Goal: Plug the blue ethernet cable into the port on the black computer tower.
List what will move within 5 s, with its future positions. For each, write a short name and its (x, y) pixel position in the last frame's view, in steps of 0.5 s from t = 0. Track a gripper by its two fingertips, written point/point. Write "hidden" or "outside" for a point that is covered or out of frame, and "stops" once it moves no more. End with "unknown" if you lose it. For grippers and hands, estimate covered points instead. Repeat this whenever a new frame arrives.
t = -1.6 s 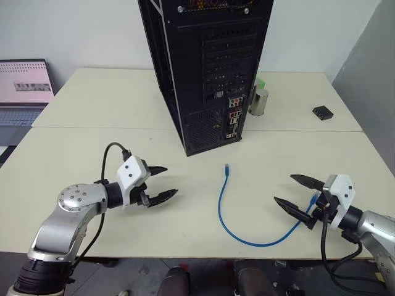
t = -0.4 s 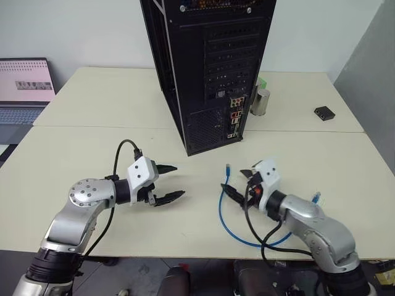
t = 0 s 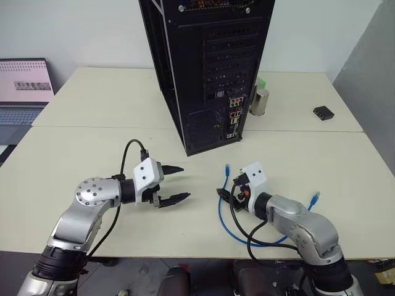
blue ethernet cable: (259, 218) (270, 217) (279, 218) (279, 221) (279, 221) (279, 221) (279, 221) (281, 219) stops
left gripper: (185, 170)/(191, 194) (186, 168)/(191, 192) (189, 167)/(192, 191) (197, 172)/(197, 197) (200, 181)/(198, 196) (196, 186)/(194, 191) (197, 180)/(195, 192) (202, 178)/(200, 192) (204, 182)/(203, 189) (206, 184)/(204, 190) (211, 183)/(209, 192)
right gripper: (230, 183)/(216, 189) (227, 184)/(220, 188) (224, 187)/(223, 190) (222, 197)/(221, 200) (222, 197)/(221, 200) (222, 197)/(221, 200) (222, 197)/(221, 200) (222, 197)/(222, 200) (222, 196)/(222, 199) (225, 193)/(223, 198) (236, 174)/(229, 192)

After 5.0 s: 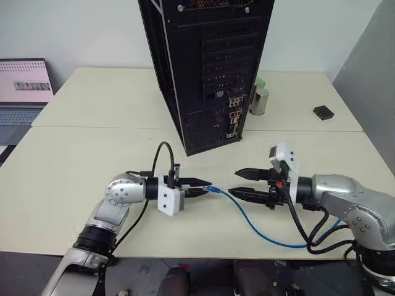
blue ethernet cable: (283, 219) (284, 216) (284, 213) (285, 211) (288, 208) (291, 205) (293, 192) (292, 183) (291, 183) (289, 181) (286, 179)
left gripper: (212, 183)/(209, 192) (212, 179)/(209, 187) (212, 174)/(208, 183) (210, 170)/(209, 180) (200, 162)/(209, 180) (190, 154)/(209, 180) (194, 139)/(217, 162) (195, 131)/(222, 150) (196, 127)/(223, 146) (196, 126)/(224, 144) (198, 128)/(227, 147)
right gripper: (235, 173)/(228, 190) (227, 175)/(221, 188) (219, 177)/(214, 187) (215, 178)/(212, 182) (221, 170)/(219, 173) (227, 162)/(225, 165) (236, 138)/(234, 141) (239, 124)/(236, 126) (239, 122)/(236, 125) (238, 121)/(235, 123) (234, 120)/(231, 122)

